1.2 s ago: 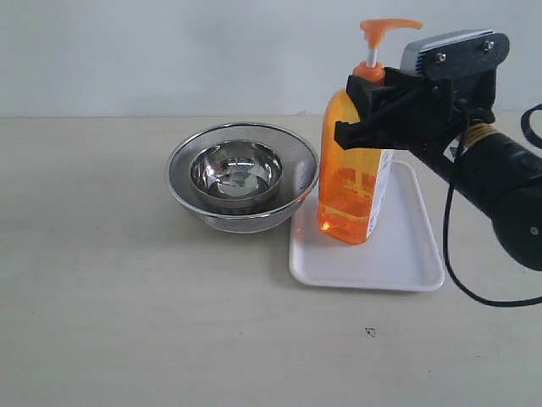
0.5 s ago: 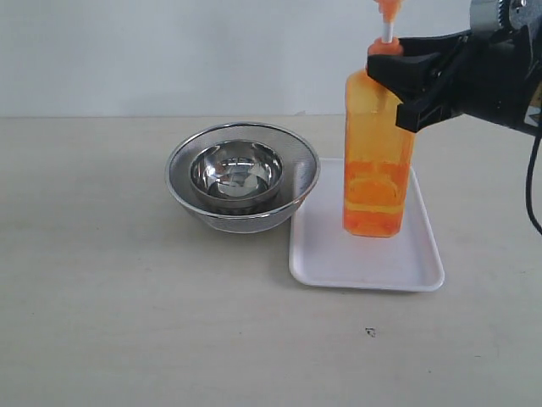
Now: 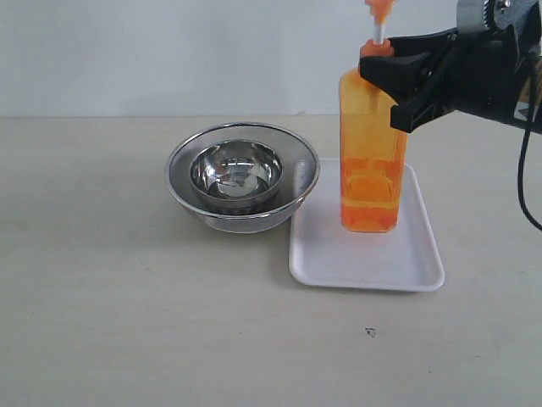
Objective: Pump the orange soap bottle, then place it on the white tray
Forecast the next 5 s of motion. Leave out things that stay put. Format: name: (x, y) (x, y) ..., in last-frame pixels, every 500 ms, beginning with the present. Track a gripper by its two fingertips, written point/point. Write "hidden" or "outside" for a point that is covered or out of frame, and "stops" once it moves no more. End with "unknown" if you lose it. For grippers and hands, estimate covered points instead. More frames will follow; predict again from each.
orange soap pump bottle: (373, 139) (359, 148) stops
robot's right gripper: (363, 60)/(385, 45) (353, 81)/(372, 66) (354, 82)/(375, 65) (359, 86)/(408, 67) (357, 92)/(413, 78) (373, 112)/(435, 91) (362, 193)/(420, 196) (358, 195)/(415, 200) (403, 236)/(476, 195) (507, 254)/outside (540, 255)/outside

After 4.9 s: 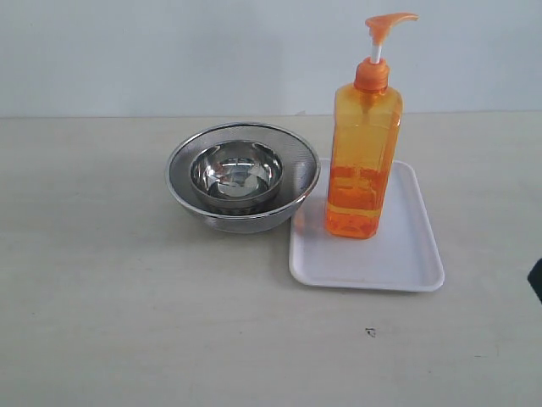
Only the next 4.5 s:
robot's right gripper: (525, 265)/outside outside outside outside outside outside outside outside stops

